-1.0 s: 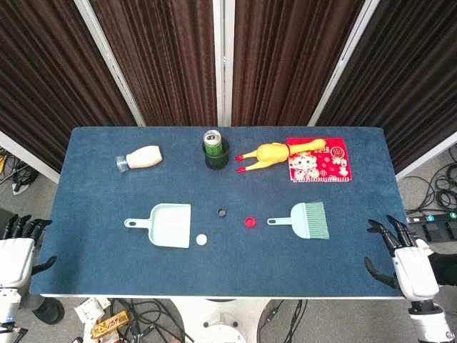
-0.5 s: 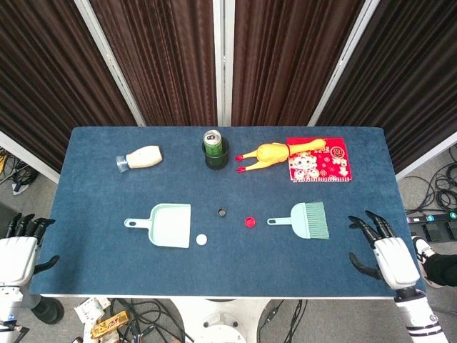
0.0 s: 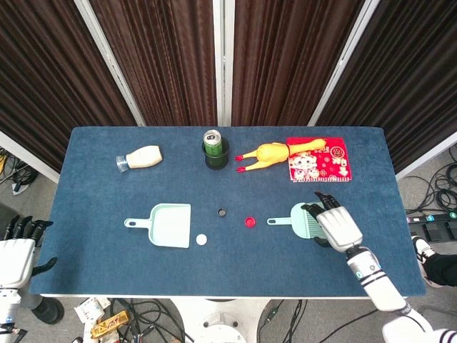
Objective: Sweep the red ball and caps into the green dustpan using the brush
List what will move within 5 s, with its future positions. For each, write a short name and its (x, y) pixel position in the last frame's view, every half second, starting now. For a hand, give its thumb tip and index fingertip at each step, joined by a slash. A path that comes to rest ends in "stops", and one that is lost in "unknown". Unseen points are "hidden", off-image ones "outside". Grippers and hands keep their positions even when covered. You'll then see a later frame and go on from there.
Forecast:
green dustpan: (166, 225) (166, 225) (166, 225) (166, 225) (166, 225) (166, 225) (166, 225) (166, 225) (169, 224) (176, 224) (183, 225)
green hand brush: (306, 220) (306, 220) (306, 220) (307, 218) (313, 212) (325, 201) (326, 201) (327, 203) (314, 209) (283, 217) (254, 220)
left robot hand: (56, 259)/(53, 223) (58, 257)/(54, 222) (57, 257)/(54, 222) (60, 253)/(58, 218) (82, 243)/(84, 210) (121, 233)/(128, 205) (132, 233)/(138, 211) (136, 232)/(143, 211) (141, 231)/(147, 211) (147, 230)/(155, 210) (154, 229)/(163, 209)
right robot hand: (315, 238)/(301, 207) (291, 227)/(279, 207) (284, 225)/(274, 209) (287, 225)/(275, 207) (297, 219)/(285, 199) (308, 204)/(300, 186) (308, 204)/(301, 186) (309, 205)/(302, 188) (297, 212)/(291, 194) (266, 219)/(259, 202) (238, 223)/(231, 207)

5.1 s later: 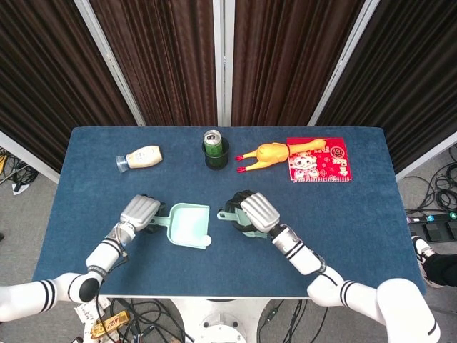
green dustpan: (184, 225) (192, 226) (203, 226) (212, 227) (210, 225) (209, 224) (209, 224) (210, 223) (209, 221) stops
green hand brush: (249, 220) (238, 223) (231, 225) (226, 227) (231, 226) (244, 227) (230, 228) (219, 226) (232, 219) (269, 216) (286, 217)
white bottle cap: (206, 240) (214, 241) hidden hidden (227, 241) (225, 240) (225, 239) hidden hidden (226, 232) (226, 232)
left robot hand: (156, 229)/(164, 209) (164, 230)/(173, 210) (175, 230)/(184, 210) (185, 230)/(193, 210) (183, 228)/(193, 209) (184, 226)/(193, 209) (185, 226)/(195, 209) (186, 226)/(195, 209) (184, 224)/(193, 204) (180, 219)/(191, 193) (147, 217)/(152, 188)
right robot hand: (233, 223)/(226, 207) (222, 226)/(215, 211) (216, 228)/(210, 214) (213, 229)/(207, 216) (217, 228)/(212, 215) (229, 228)/(224, 215) (215, 229)/(210, 216) (206, 228)/(201, 215) (218, 222)/(214, 208) (256, 221)/(249, 206) (294, 222)/(287, 199)

